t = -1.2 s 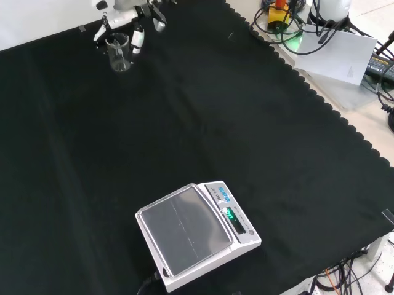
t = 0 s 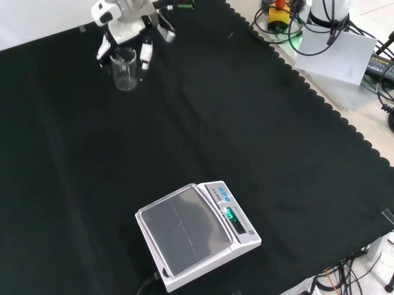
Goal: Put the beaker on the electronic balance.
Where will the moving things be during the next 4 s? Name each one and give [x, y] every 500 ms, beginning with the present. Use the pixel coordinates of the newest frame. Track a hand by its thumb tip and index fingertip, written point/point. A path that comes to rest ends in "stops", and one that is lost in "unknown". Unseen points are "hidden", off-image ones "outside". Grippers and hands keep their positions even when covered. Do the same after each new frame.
clear glass beaker: [124, 68] [133, 111] [143, 154] [175, 194] [184, 203] [186, 206] [184, 208] [181, 211] [180, 210]
robot hand: [140, 76]/[108, 70] [152, 118]/[115, 115] [164, 159]/[123, 160] [195, 191]/[158, 201] [204, 202]/[167, 213] [205, 205]/[169, 217] [206, 206]/[159, 223] [205, 201]/[150, 219] [206, 192]/[148, 210]

